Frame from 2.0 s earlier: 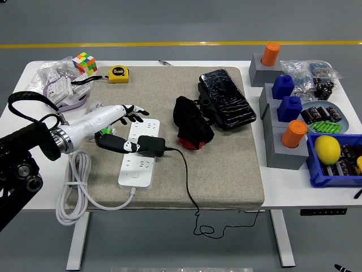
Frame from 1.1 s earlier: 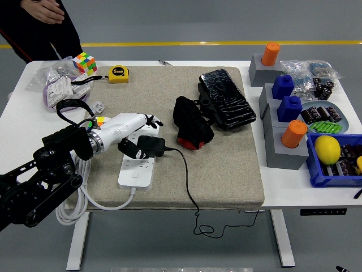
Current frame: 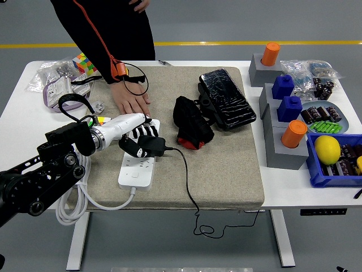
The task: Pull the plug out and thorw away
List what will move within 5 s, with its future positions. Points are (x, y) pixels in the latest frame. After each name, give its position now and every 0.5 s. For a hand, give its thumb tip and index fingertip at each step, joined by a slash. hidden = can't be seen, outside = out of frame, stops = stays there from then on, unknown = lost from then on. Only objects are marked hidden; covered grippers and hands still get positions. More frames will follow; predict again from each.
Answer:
black power adapter plug: (151, 146) (157, 143) (174, 138) (192, 146) (195, 156) (196, 164) (196, 166) (195, 170) stops
left white and black robot hand: (152, 154)/(158, 136) (157, 152)/(162, 135) (173, 148)/(179, 125) (191, 156)/(196, 132) (193, 165)/(199, 143) (192, 172)/(199, 147) (195, 152)/(198, 111) (163, 170)/(165, 131) (136, 186)/(141, 170) (134, 188)/(140, 178) (134, 191)/(143, 168)
human hand on the right: (130, 3)/(135, 10) (140, 4)/(145, 11) (144, 5)/(149, 12) stops

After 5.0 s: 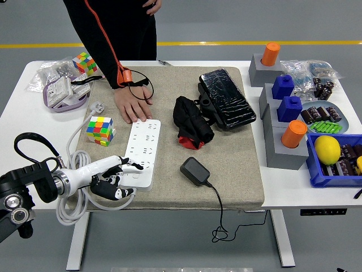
left white and black robot hand: (134, 191)/(143, 168) (130, 194)/(140, 173) (129, 195)/(139, 174) (130, 187)/(140, 167) (135, 153)/(144, 132) (141, 128)/(138, 104) (139, 120)/(130, 94) (126, 105)/(117, 81) (122, 105)/(112, 82) (117, 106)/(107, 84) (113, 106)/(104, 85)
human hand on the left: (152, 103)/(152, 118) (152, 103)/(152, 118) (152, 103)/(152, 118) (149, 97)/(148, 111) (138, 63)/(130, 76) outside outside outside outside outside outside
human hand on the right: (143, 7)/(147, 14) (143, 7)/(147, 14) (143, 7)/(147, 14) (140, 7)/(143, 14) (124, 3)/(128, 11) outside outside outside outside outside outside

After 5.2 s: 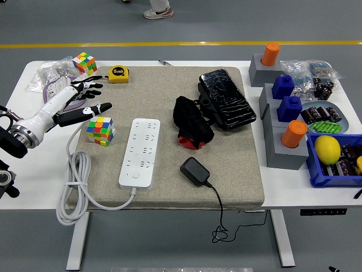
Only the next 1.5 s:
left white and black robot hand: (112, 105)/(103, 86) (116, 101)/(107, 82) (115, 106)/(107, 88) (114, 110)/(106, 94)

